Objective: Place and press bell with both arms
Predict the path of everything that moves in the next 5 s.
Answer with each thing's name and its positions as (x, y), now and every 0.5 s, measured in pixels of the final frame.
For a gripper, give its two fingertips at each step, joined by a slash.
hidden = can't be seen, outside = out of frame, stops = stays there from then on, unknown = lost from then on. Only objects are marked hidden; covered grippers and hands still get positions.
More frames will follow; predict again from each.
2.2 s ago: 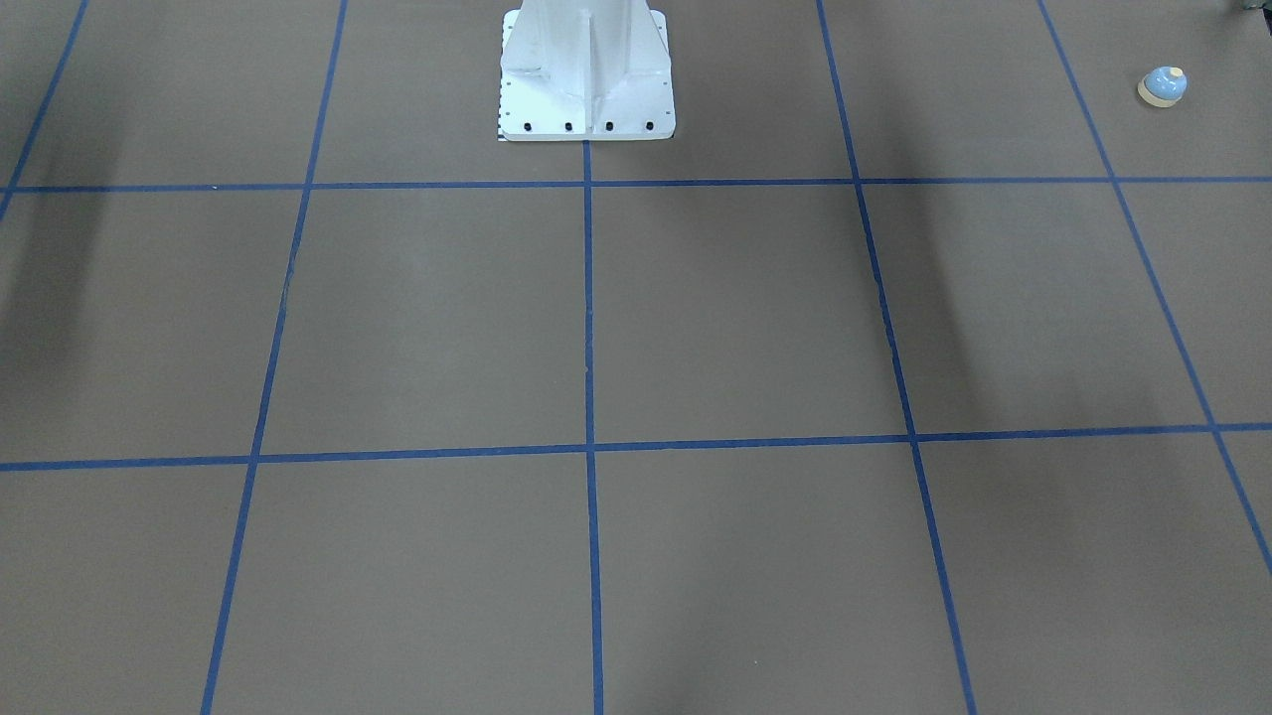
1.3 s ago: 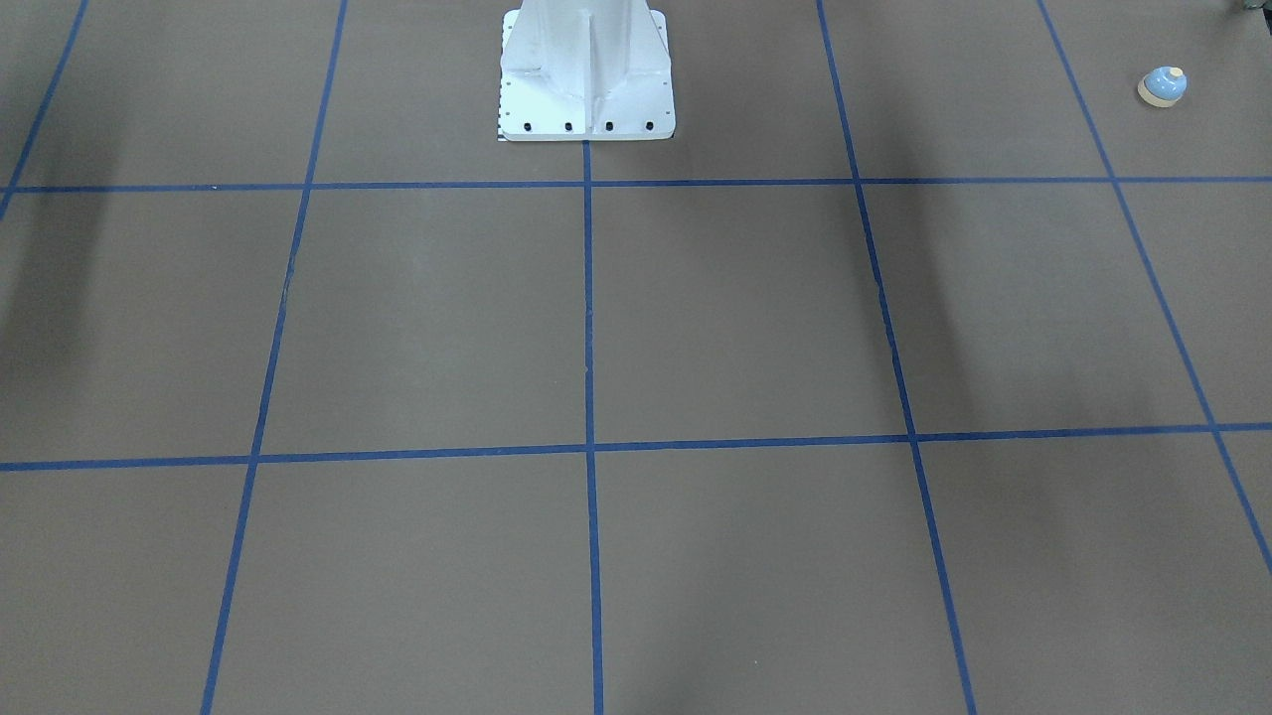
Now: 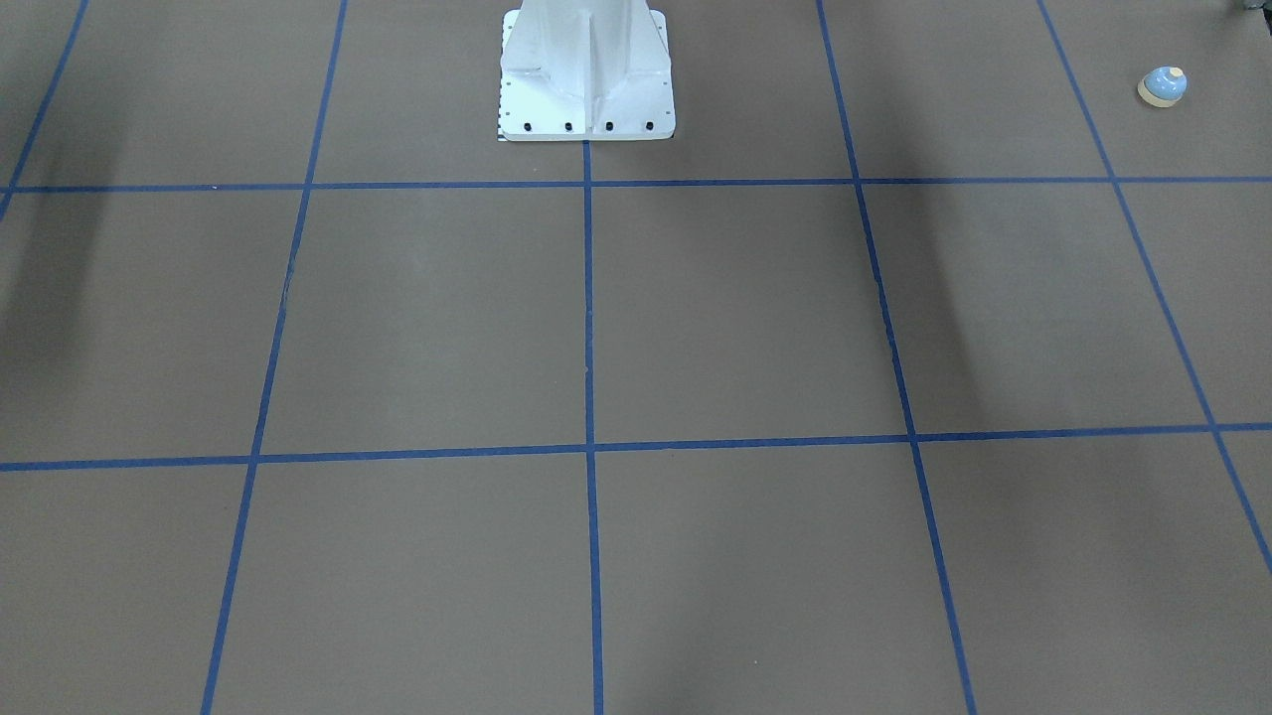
robot's left gripper: outside outside/(1213, 231) (1247, 197)/(1184, 185) (1246, 134)/(1186, 126) (1248, 105)/(1191, 96) (1239, 98)/(1185, 87) (1225, 99)/(1174, 87) (1202, 106)/(1150, 102) (1204, 99)/(1150, 96) stops

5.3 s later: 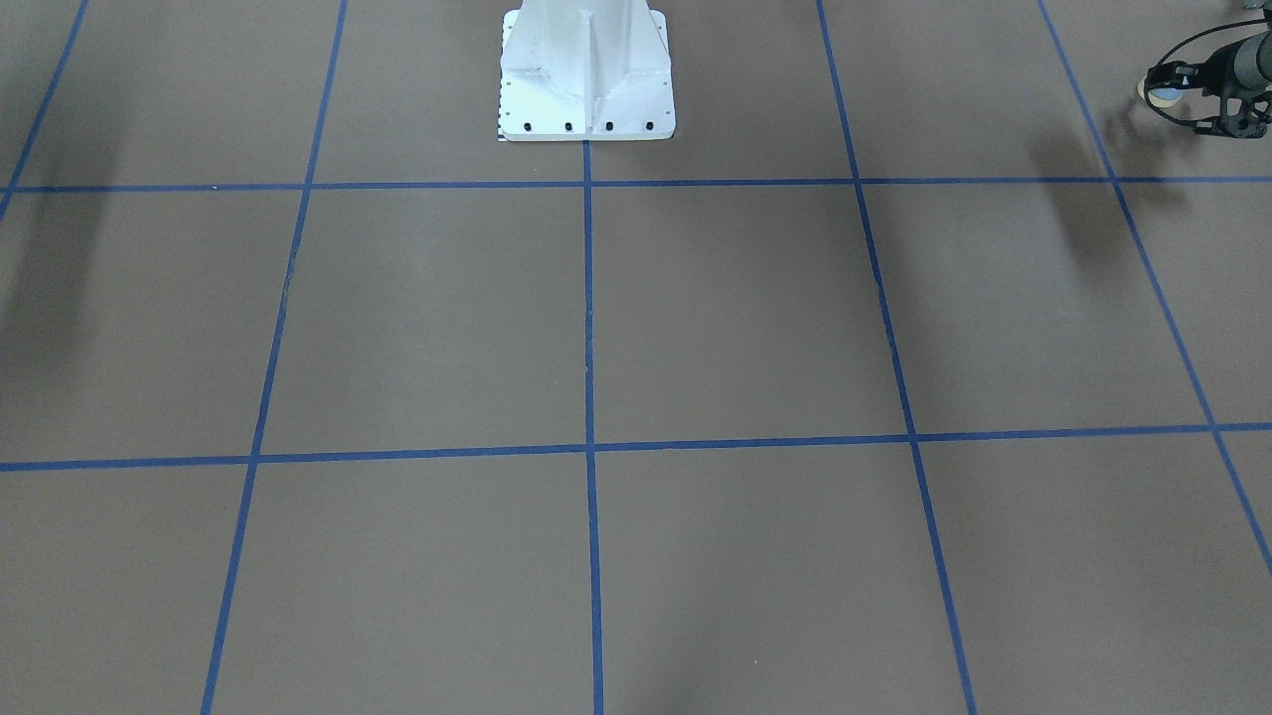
small blue bell: (1163, 85) (1163, 85) (1163, 85) (1163, 85) (1163, 85) (1149, 84) (1132, 82) (1116, 116) (1101, 174) (1064, 236) (992, 303)
robot's left gripper: (1205, 90)/(1151, 84) (1198, 95)/(1145, 88) (1194, 95)/(1143, 88) (1184, 95)/(1147, 89) (1180, 96)/(1145, 90) (1170, 89)/(1135, 81) (1149, 83)/(1117, 73) (1129, 115)/(1097, 104) (1112, 185)/(1078, 172) (1092, 256)/(1053, 242) (1031, 317)/(985, 303)

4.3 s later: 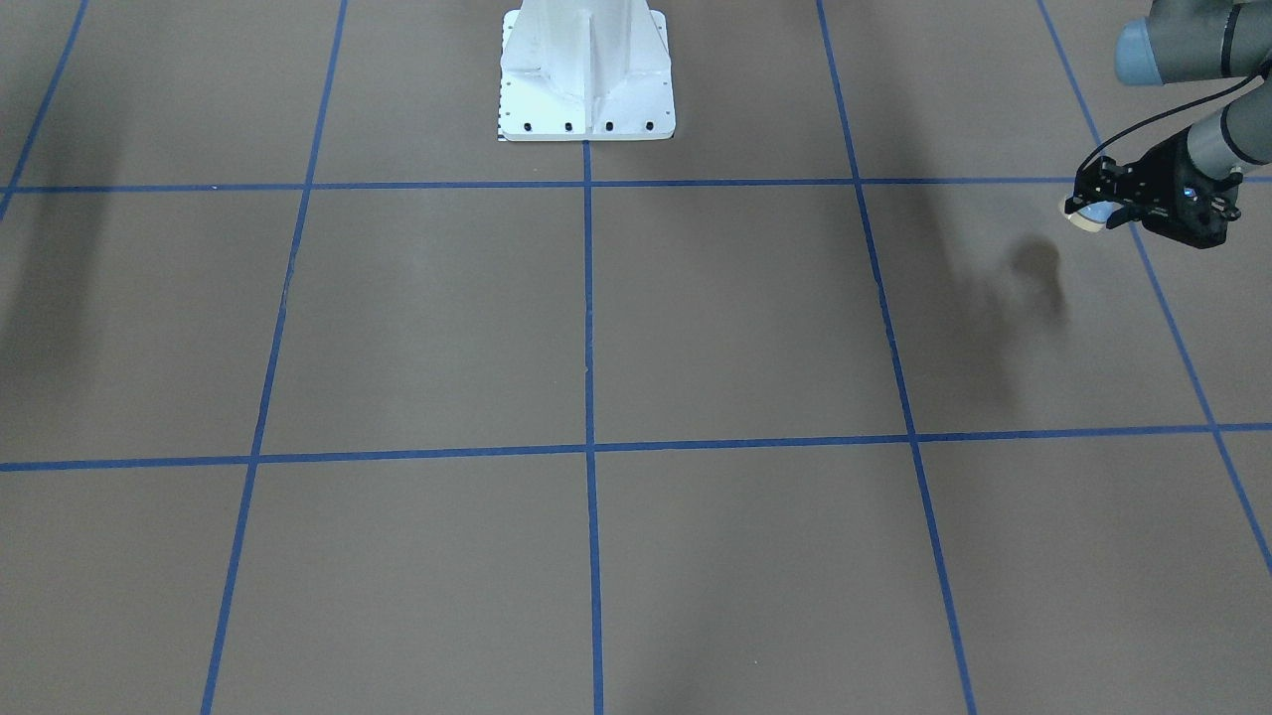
small blue bell: (1091, 210) (1019, 278) (970, 324) hidden hidden hidden hidden hidden (592, 326) stops
robot's left gripper: (1103, 228)/(1066, 214) (1061, 300)/(1017, 285) (935, 343)/(886, 332) (726, 348)/(678, 344) (623, 336)/(578, 336) (624, 337)/(580, 338) (618, 332)/(572, 332) (612, 325)/(544, 324) (652, 357)/(578, 357) (786, 371)/(714, 357) (971, 372)/(898, 347)

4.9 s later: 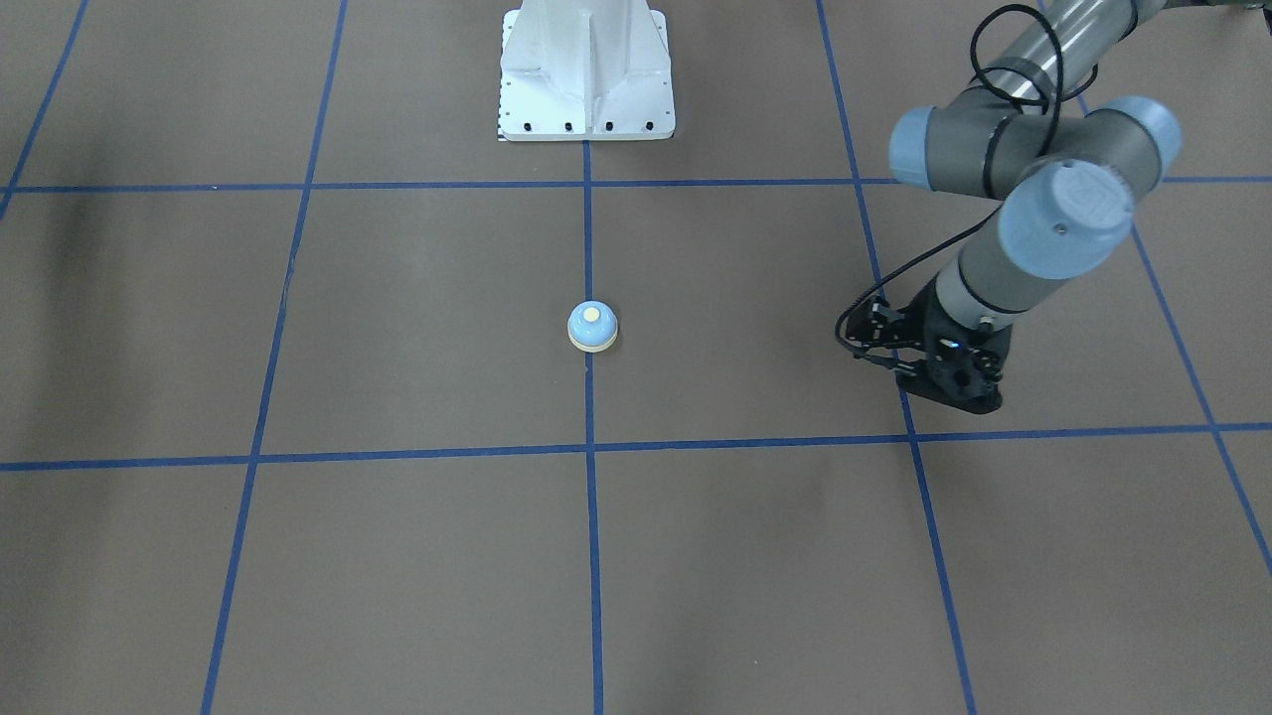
robot's left gripper: (921, 374)/(849, 351) (1135, 346)/(1056, 321) outside/(1229, 272) outside outside stops
robot's right gripper: outside (90, 278)/outside (305, 285)/(222, 305) (440, 268)/(360, 280) (539, 267)/(460, 266) (590, 285)/(527, 281) (584, 300)/(579, 300) (591, 297)/(591, 297) (591, 299)/(591, 299) (595, 315)/(595, 315) (594, 317)/(594, 317)

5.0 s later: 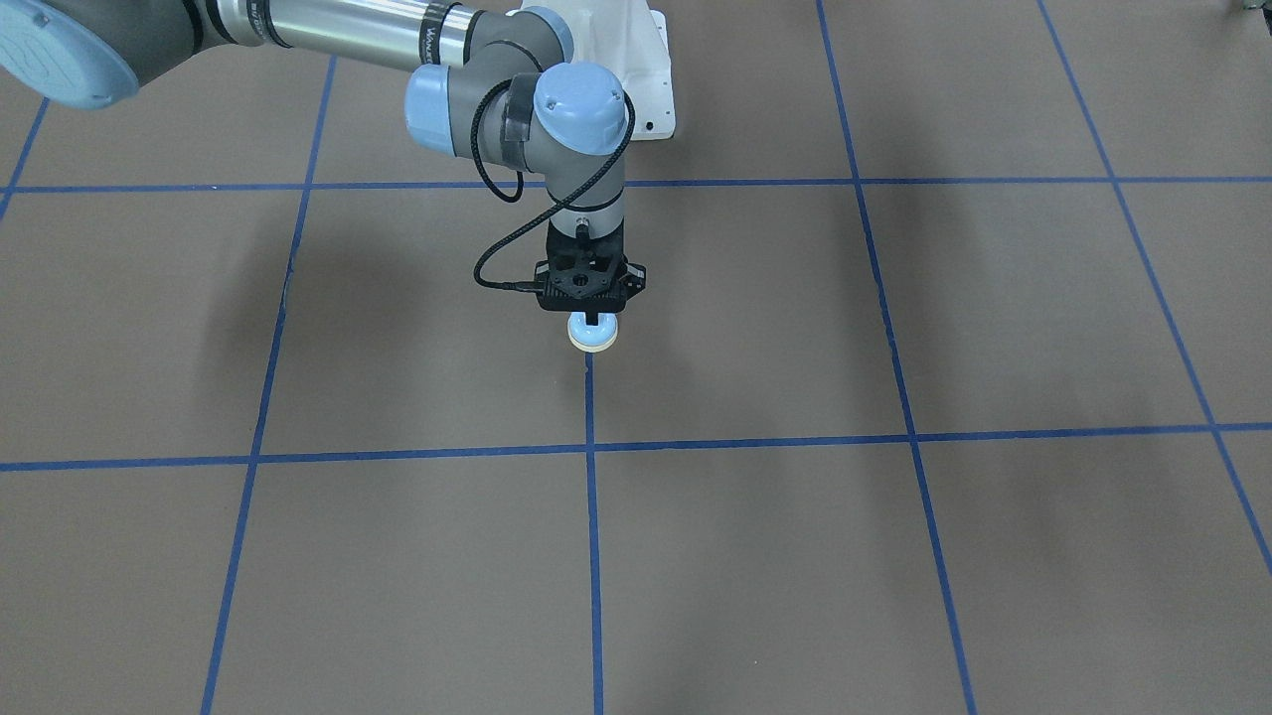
robot's right gripper: (594, 317)/(594, 317) (593, 316)/(593, 316) (593, 316)/(593, 316) (596, 315)/(596, 315) (582, 326)/(566, 326) (446, 367)/(368, 369) (149, 405)/(47, 424) outside outside outside outside

